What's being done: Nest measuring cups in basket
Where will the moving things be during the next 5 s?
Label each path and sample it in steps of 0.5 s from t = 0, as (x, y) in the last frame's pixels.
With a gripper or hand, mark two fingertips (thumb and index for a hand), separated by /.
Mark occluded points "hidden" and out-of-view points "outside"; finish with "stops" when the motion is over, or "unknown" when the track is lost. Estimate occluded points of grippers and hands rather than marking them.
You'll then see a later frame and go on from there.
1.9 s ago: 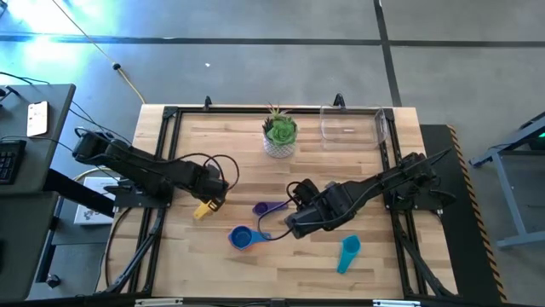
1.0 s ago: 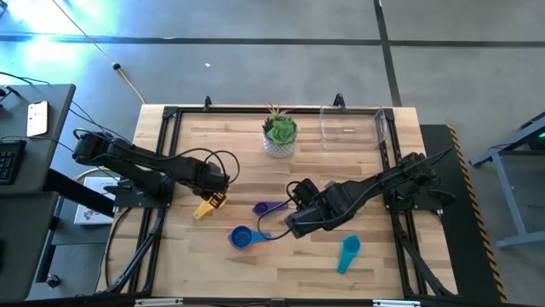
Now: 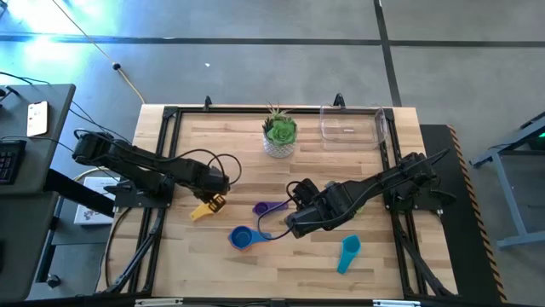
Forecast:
yellow measuring cup: (209, 206) (224, 211) (220, 235) (204, 247) (211, 266) (214, 266) (217, 265) stops
robot's left gripper: (209, 197)/(210, 197) (227, 201)/(227, 201) (223, 223)/(223, 223) (203, 236)/(203, 236) (206, 254)/(206, 254) (212, 260)/(213, 260) (210, 260)/(214, 261) (207, 256)/(213, 258) (200, 233)/(203, 238) (196, 217)/(198, 223) (193, 211)/(194, 217)
robot's right gripper: (302, 207)/(305, 205) (302, 207)/(305, 204) (301, 200)/(303, 198) (297, 190)/(298, 187) (292, 189)/(293, 186) (292, 189)/(293, 186) (291, 189)/(291, 186) (287, 196)/(288, 193) (273, 214)/(277, 209) (253, 229)/(257, 225) (230, 231)/(231, 225)

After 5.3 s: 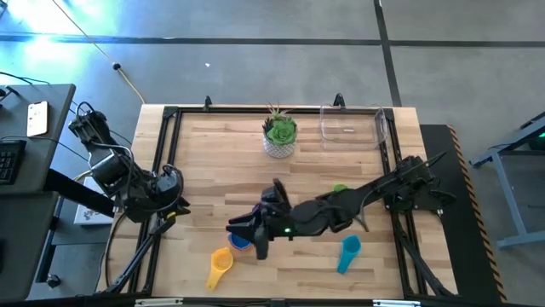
yellow measuring cup: (220, 264) (220, 264) (220, 264) (220, 264) (220, 264) (220, 264) (219, 263) (216, 263) (215, 263) (243, 262) (251, 263)
robot's left gripper: (190, 206)/(191, 212) (184, 212)/(185, 219) (192, 227)/(193, 233) (198, 238)/(200, 244) (208, 247)/(211, 253) (210, 251)/(213, 256) (214, 248)/(217, 253) (216, 250)/(216, 251) (216, 250)/(216, 250) (243, 247)/(243, 247) (252, 249)/(252, 249)
robot's right gripper: (226, 227)/(228, 222) (217, 244)/(221, 242) (212, 230)/(215, 227) (218, 199)/(222, 195) (224, 201)/(228, 196) (226, 207)/(229, 202) (227, 207)/(230, 202) (228, 205)/(231, 200) (227, 197)/(230, 193) (228, 165)/(232, 161) (232, 148)/(238, 145)

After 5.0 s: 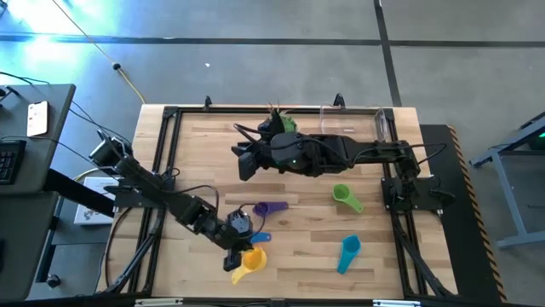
yellow measuring cup: (251, 263) (251, 270) stops
robot's left gripper: (252, 249)/(252, 249) (252, 260)/(252, 260) (252, 263)/(252, 263) (251, 260)/(251, 261) (251, 259)/(251, 260) (252, 257)/(251, 261) (250, 262)/(249, 267) (228, 245)/(227, 251) (205, 231)/(203, 237) (196, 223)/(195, 229) (197, 222)/(196, 228)
robot's right gripper: (232, 148)/(238, 145) (235, 148)/(240, 145) (235, 151)/(240, 148) (235, 152)/(240, 148) (235, 152)/(240, 148) (234, 153)/(240, 150) (235, 154)/(240, 151) (248, 187)/(253, 184) (248, 229)/(253, 227) (249, 256)/(255, 256) (259, 269)/(265, 269)

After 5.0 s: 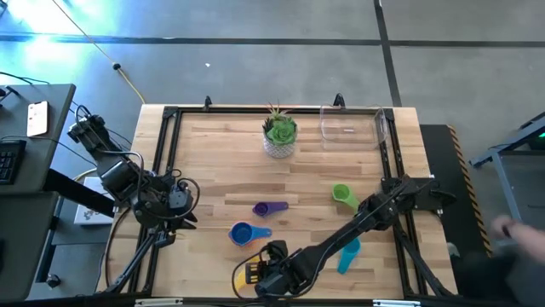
yellow measuring cup: (251, 271) (253, 269) (250, 274) (252, 271) (256, 249) (252, 226) (249, 225) (249, 226) stops
human hand: (499, 219)/(493, 229) (444, 136)/(440, 149) (389, 88)/(390, 99) (344, 47)/(349, 56) (327, 27)/(331, 37) outside outside outside outside outside outside
robot's left gripper: (197, 222)/(196, 228) (198, 222)/(197, 227) (198, 222)/(196, 227) (198, 222)/(196, 227) (200, 218)/(199, 224) (199, 218)/(200, 222) (198, 219)/(199, 223) (200, 216)/(202, 219) stops
robot's right gripper: (259, 269)/(265, 269) (262, 272)/(268, 272) (263, 266)/(264, 266) (265, 266)/(265, 266) (261, 229)/(261, 229) (247, 211)/(247, 211) (238, 217)/(238, 217) (237, 221)/(237, 221) (236, 219)/(236, 219) (238, 220)/(238, 220) (237, 223)/(237, 222)

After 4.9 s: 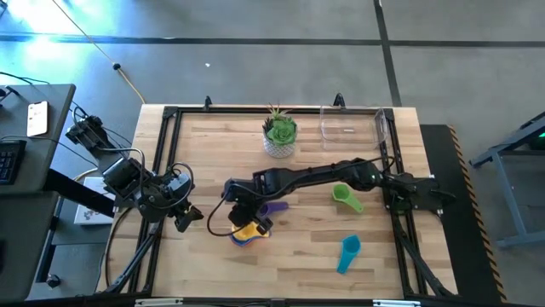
yellow measuring cup: (248, 230) (248, 230) (248, 231) (248, 233) (248, 233) (248, 233) (248, 233) (250, 234) (254, 238) (258, 242) (263, 247)
blue measuring cup: (248, 233) (248, 233) (248, 233) (248, 233) (248, 233) (248, 233) (248, 233) (250, 235) (254, 239) (258, 243) (263, 248)
orange measuring cup: (247, 235) (247, 235) (247, 235) (247, 235) (247, 235) (247, 235) (247, 235) (249, 236) (253, 240) (257, 243) (262, 248)
robot's left gripper: (201, 214)/(203, 217) (201, 214)/(203, 217) (201, 214)/(203, 217) (201, 214)/(203, 217) (200, 215)/(202, 219) (200, 210)/(202, 215) (210, 220)/(211, 224) (221, 219)/(222, 223) (231, 221)/(232, 225) (241, 224)/(243, 229) (252, 234)/(253, 238)
robot's right gripper: (238, 222)/(237, 221) (237, 224)/(236, 223) (237, 225)/(236, 224) (238, 221)/(235, 218) (244, 218)/(244, 214) (254, 201)/(256, 198) (261, 202)/(265, 199) (263, 206)/(267, 204) (263, 207)/(267, 205) (264, 208)/(267, 205) (267, 209)/(271, 207)

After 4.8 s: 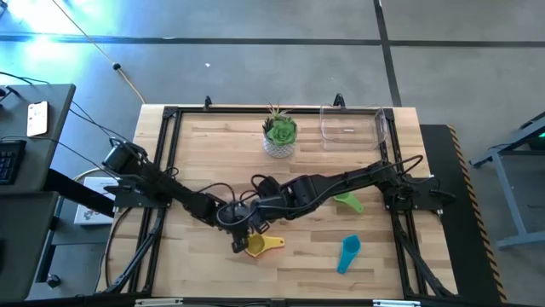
green measuring cup: (346, 197) (346, 197) (346, 197) (346, 197) (346, 197) (346, 197) (346, 197) (344, 197) (328, 199) (295, 204) hidden
robot's left gripper: (248, 229)/(249, 233) (254, 235)/(255, 240) (245, 221)/(246, 225) (237, 199)/(238, 203) (233, 183)/(235, 187) (234, 177)/(236, 180) (234, 173)/(236, 176) (234, 173)/(236, 177) (229, 179)/(231, 182) (225, 183)/(226, 187) (217, 184)/(219, 188)
robot's right gripper: (266, 209)/(269, 206) (270, 210)/(274, 208) (287, 202)/(291, 199) (313, 198)/(316, 196) (334, 199)/(337, 196) (334, 199)/(341, 194) (329, 196)/(335, 192) (332, 195)/(334, 194) (318, 201)/(318, 201) (289, 204)/(289, 204) (261, 229)/(261, 229)

